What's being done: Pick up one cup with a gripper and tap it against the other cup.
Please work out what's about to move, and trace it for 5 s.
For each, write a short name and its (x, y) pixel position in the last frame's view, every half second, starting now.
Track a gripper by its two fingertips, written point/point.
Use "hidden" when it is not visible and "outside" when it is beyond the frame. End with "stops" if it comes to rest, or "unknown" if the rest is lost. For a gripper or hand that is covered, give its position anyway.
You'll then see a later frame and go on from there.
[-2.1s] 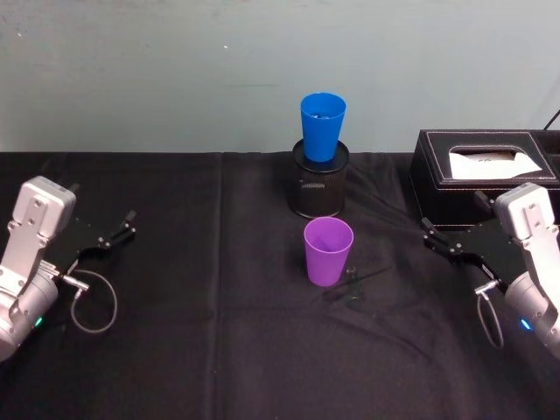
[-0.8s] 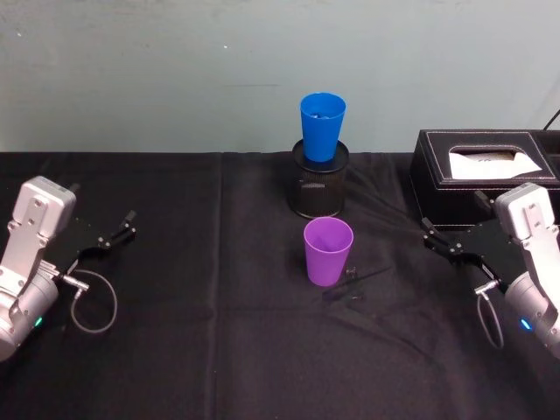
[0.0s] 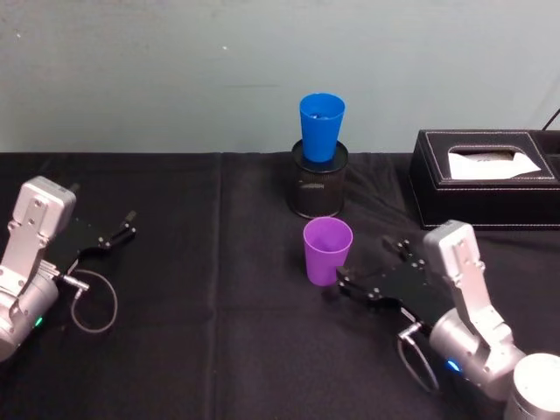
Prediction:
purple plastic cup: (327, 250) (327, 250) (327, 250) (330, 245) (337, 227) (340, 222) (343, 216) stops
robot's right gripper: (336, 269)/(381, 240) (304, 255)/(347, 228) (299, 249)/(342, 224) (303, 246)/(338, 225) (316, 216)/(350, 195) (320, 210)/(354, 190) stops

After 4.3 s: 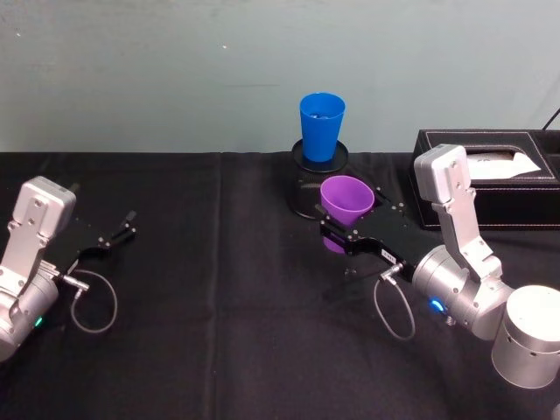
purple plastic cup: (345, 213) (345, 213) (345, 213) (345, 213) (345, 213) (345, 213) (345, 213) (345, 213) (345, 213) (345, 213) (340, 195)
robot's right gripper: (319, 210)/(353, 189) (319, 210)/(353, 189) (319, 210)/(353, 189) (319, 210)/(353, 189) (319, 210)/(353, 189) (319, 210)/(353, 189) (319, 210)/(353, 189) (319, 210)/(353, 189) (319, 210)/(353, 189) (319, 210)/(353, 189) (321, 196)/(355, 177)

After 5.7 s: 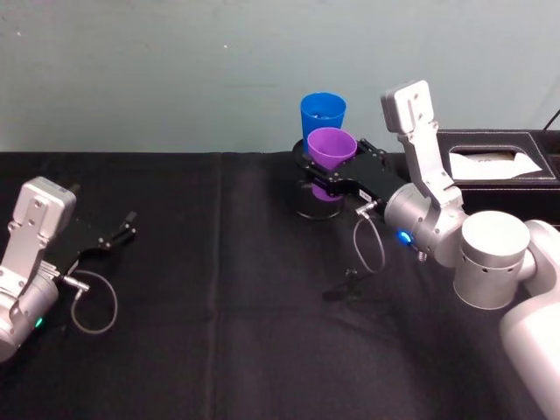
robot's right gripper: (306, 158)/(340, 141) (313, 145)/(347, 131) stops

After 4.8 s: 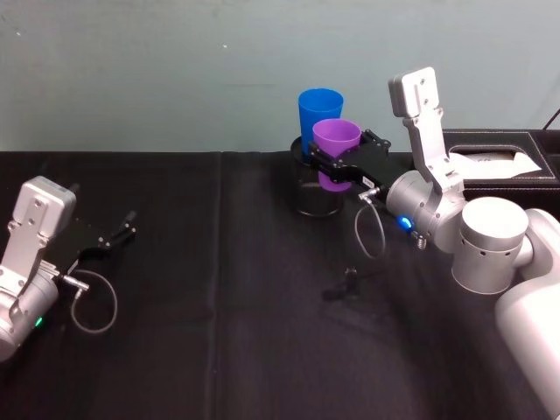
purple plastic cup: (336, 153) (336, 153) (336, 153) (336, 153) (336, 153) (336, 153) (339, 162) (344, 179) (333, 233) (328, 250) (327, 256)
robot's right gripper: (312, 146)/(345, 132) (312, 146)/(345, 132) (312, 146)/(345, 132) (312, 146)/(345, 132) (312, 146)/(345, 132) (312, 146)/(345, 132) (312, 146)/(345, 132) (319, 176)/(353, 160) (305, 236)/(337, 215) (297, 248)/(334, 225) (317, 215)/(364, 190)

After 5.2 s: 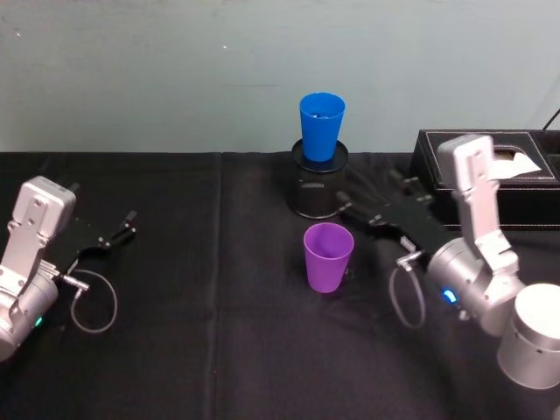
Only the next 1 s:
robot's right gripper: (341, 198)/(391, 176) (383, 204)/(436, 189) (384, 203)/(437, 188)

